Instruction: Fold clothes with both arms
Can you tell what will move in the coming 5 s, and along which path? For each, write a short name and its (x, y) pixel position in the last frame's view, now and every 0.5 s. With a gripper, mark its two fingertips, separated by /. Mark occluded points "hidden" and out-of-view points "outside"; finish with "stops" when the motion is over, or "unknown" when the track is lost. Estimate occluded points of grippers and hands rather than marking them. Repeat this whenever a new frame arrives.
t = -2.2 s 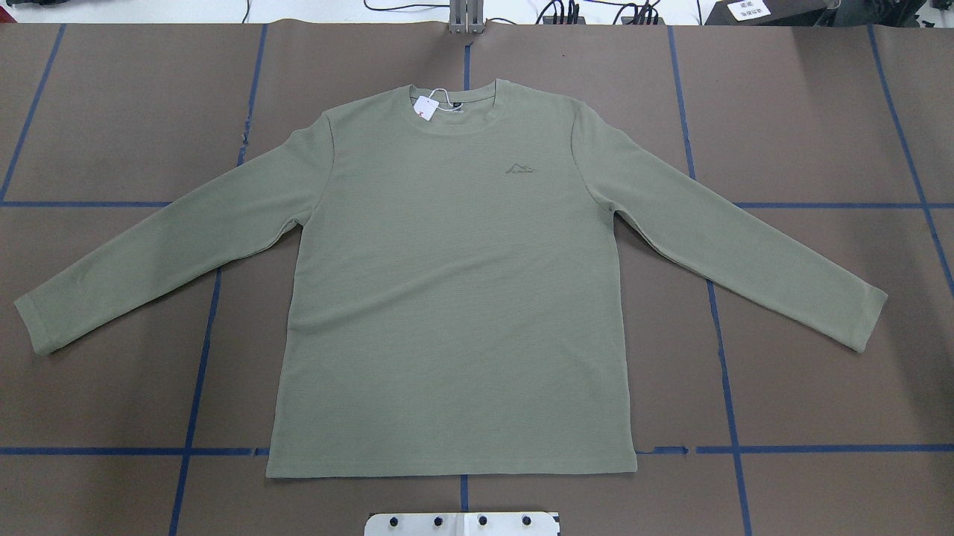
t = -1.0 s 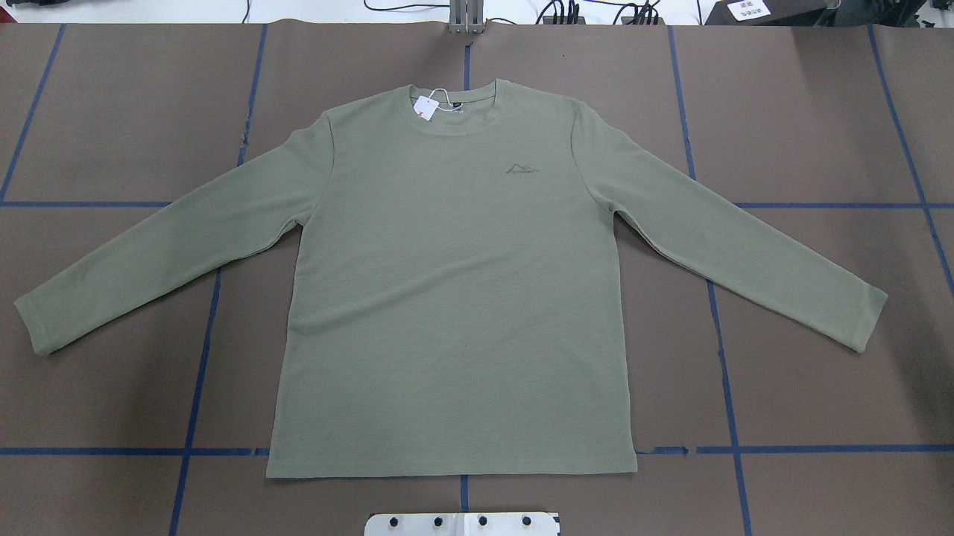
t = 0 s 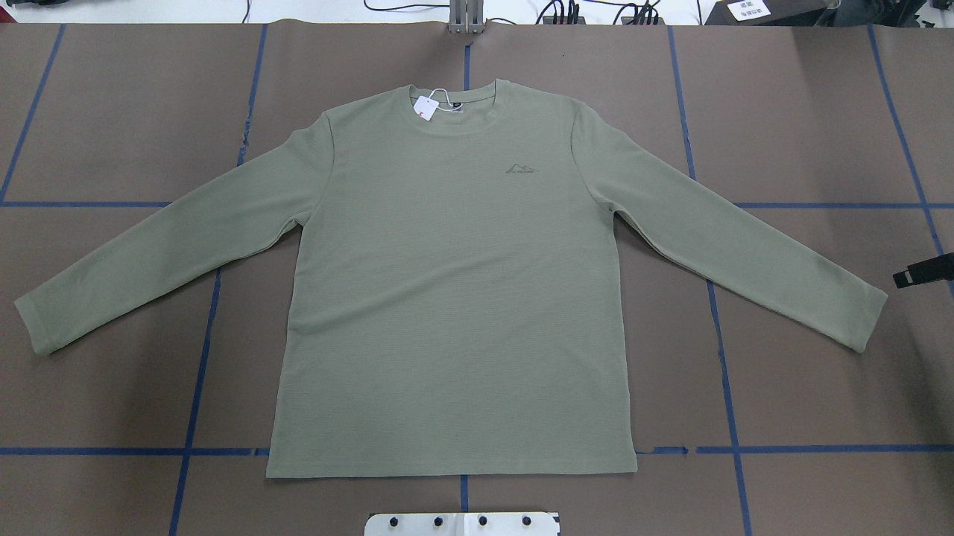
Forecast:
olive green long-sleeve shirt: (453, 272) (453, 272) (453, 272) (453, 272) (453, 272) (453, 272) (453, 272) (452, 272) (447, 272) (438, 272) (429, 275)
robot's right gripper: (891, 287)/(938, 278) (863, 306)/(912, 297) (856, 319)/(905, 309) (852, 320)/(900, 311) (847, 320)/(895, 310) (849, 322)/(892, 314) (855, 322)/(871, 318) (852, 316)/(854, 316) (803, 272)/(805, 271) (694, 175)/(696, 175) (526, 104)/(528, 104)

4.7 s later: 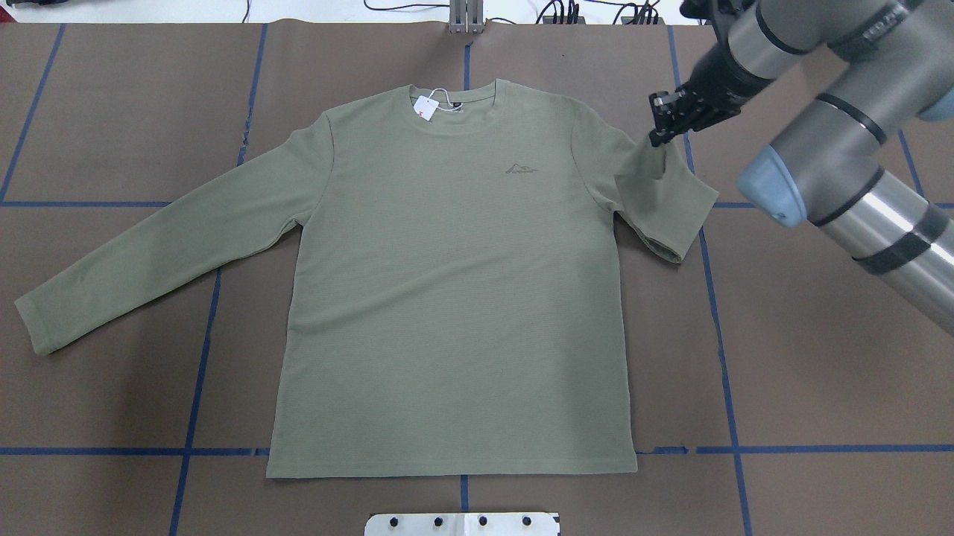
olive green long-sleeve shirt: (435, 272) (426, 277) (420, 281) stops
robot's left gripper: outside outside outside outside outside outside outside outside outside/(26, 231) (12, 303)/(67, 287) (1, 309)/(60, 292)
robot's right gripper: (646, 139)/(648, 139) (463, 110)/(465, 110) (369, 176)/(372, 175) (317, 221)/(319, 220) (321, 224)/(323, 223) (291, 215)/(303, 213) (243, 222)/(304, 215) (298, 204)/(364, 202) (458, 185)/(522, 184) (613, 199)/(678, 192) (650, 212)/(714, 205)

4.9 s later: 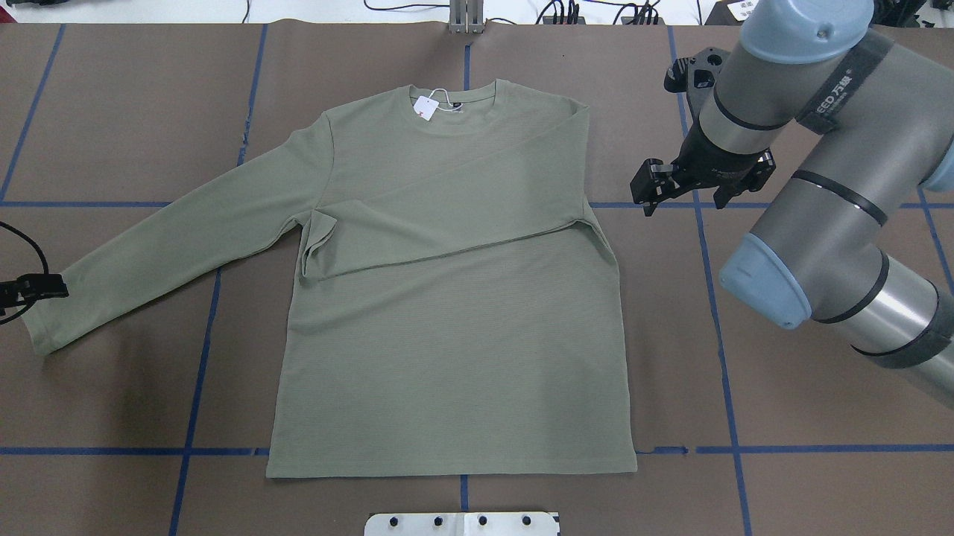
olive green long-sleeve shirt: (417, 283) (417, 283) (417, 283) (417, 283) (417, 283) (417, 284) (417, 284) (417, 284) (425, 283) (439, 282) (451, 286)
robot's left gripper: (3, 308)/(61, 292) outside/(57, 296) (2, 320)/(60, 303) (0, 325)/(59, 308) (4, 332)/(63, 313) (21, 336)/(62, 321) (35, 333)/(49, 328) (42, 336)/(44, 335) (122, 297)/(123, 296) (250, 168)/(252, 167) (411, 96)/(412, 95)
robot's right gripper: (649, 212)/(714, 205) (650, 212)/(715, 205) (649, 212)/(714, 205) (648, 211)/(713, 204) (647, 211)/(713, 205) (648, 211)/(714, 204) (648, 211)/(713, 204) (649, 211)/(715, 205) (684, 223)/(750, 216) (738, 241)/(803, 233) (772, 252)/(836, 245)

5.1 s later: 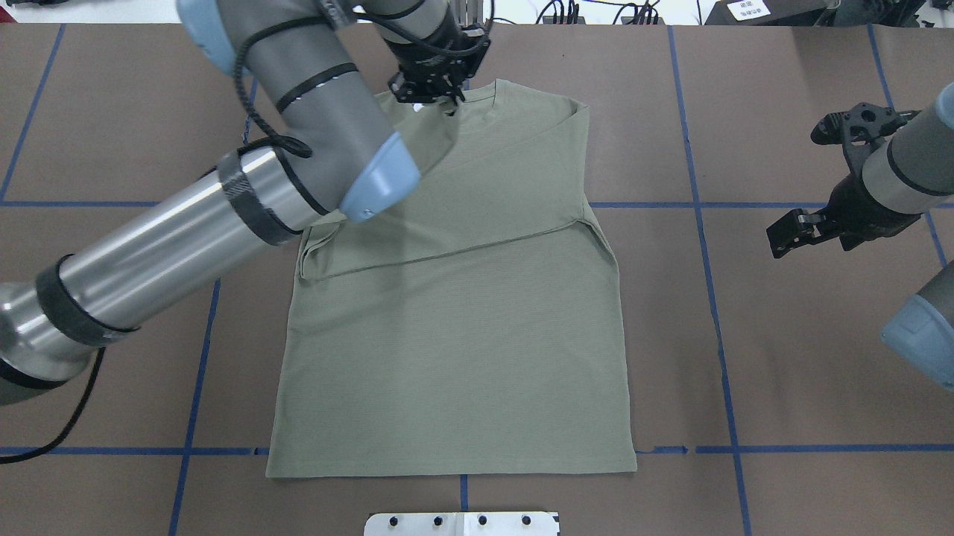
robot's left gripper: (449, 101)/(451, 100) (573, 184)/(574, 183) (583, 217)/(590, 213) (582, 277)/(632, 250) (495, 272)/(553, 250) (337, 292)/(397, 284) (273, 303)/(335, 298) stops
robot's right gripper: (775, 253)/(840, 246) (779, 255)/(843, 250) (777, 254)/(841, 249) (772, 253)/(835, 247) (724, 266)/(785, 265) (634, 342)/(694, 348) (599, 422)/(658, 427) (588, 447)/(647, 451) (594, 448)/(650, 452) (600, 448)/(647, 451) (619, 448)/(623, 449)

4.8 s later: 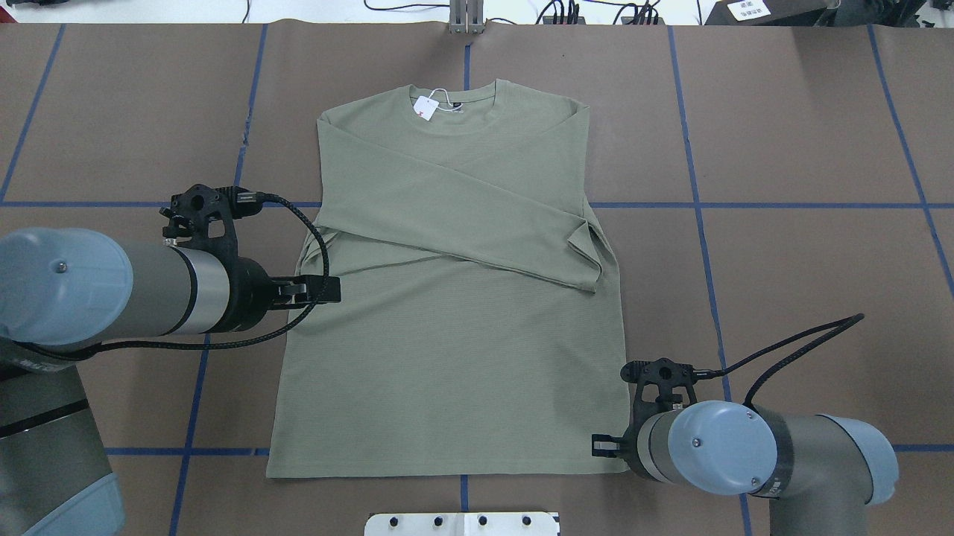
olive green long-sleeve shirt: (455, 289) (455, 289) (455, 289) (454, 288) (453, 287) (453, 287) (453, 287) (453, 287) (454, 294) (459, 325) (469, 358)
robot's left gripper: (274, 298)/(335, 293) (271, 298)/(332, 292) (247, 333)/(308, 322) (259, 424)/(318, 407) (256, 460)/(309, 442) (254, 460)/(301, 444) (264, 457)/(289, 448) (279, 455)/(280, 455) (270, 459)/(271, 459) (259, 518)/(260, 517) outside
robot's right gripper: (613, 448)/(630, 449) (616, 448)/(617, 448) (604, 443)/(606, 443) (602, 432)/(604, 433) (604, 421)/(606, 422) (605, 416)/(607, 416) (606, 413)/(608, 414) (607, 412)/(608, 412) (620, 415)/(622, 415) (667, 490)/(669, 491) (690, 502)/(692, 503)

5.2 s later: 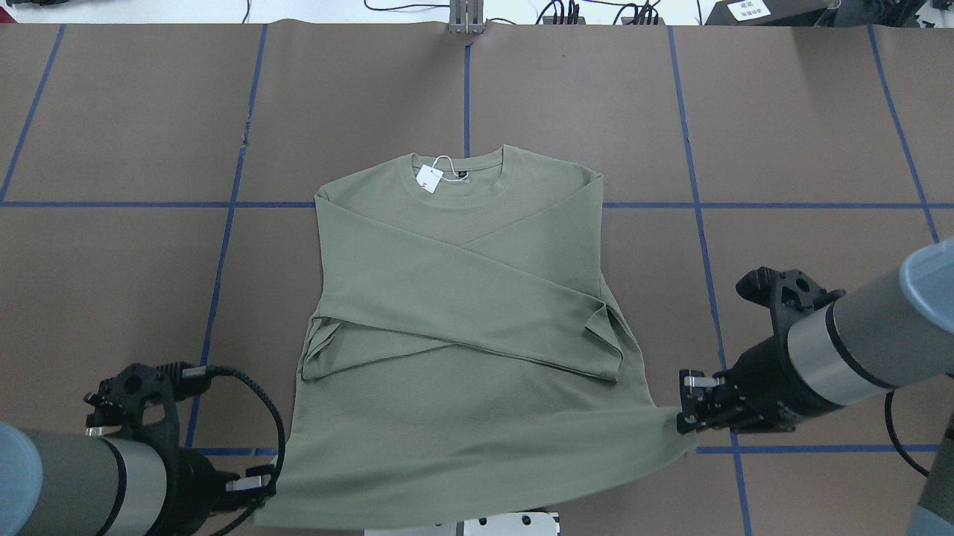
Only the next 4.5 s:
olive green long-sleeve shirt: (470, 353) (471, 293) (466, 269) (467, 261) (465, 255) (462, 248) stops
robot's left gripper: (260, 501)/(261, 501) (275, 346)/(277, 346) (279, 231)/(280, 231) (296, 201)/(297, 200) (282, 183)/(283, 183) (288, 173)/(289, 173) (294, 165)/(295, 165) (288, 157)/(289, 157) (294, 154)/(294, 154) (285, 157)/(308, 150)
robot's right gripper: (681, 437)/(683, 437) (663, 294)/(665, 294) (621, 202)/(623, 202) (612, 166)/(613, 167) (611, 157)/(612, 158) (614, 154)/(615, 154) (613, 141)/(614, 142) (612, 137)/(613, 137) (606, 136)/(607, 137) (600, 139)/(614, 146)

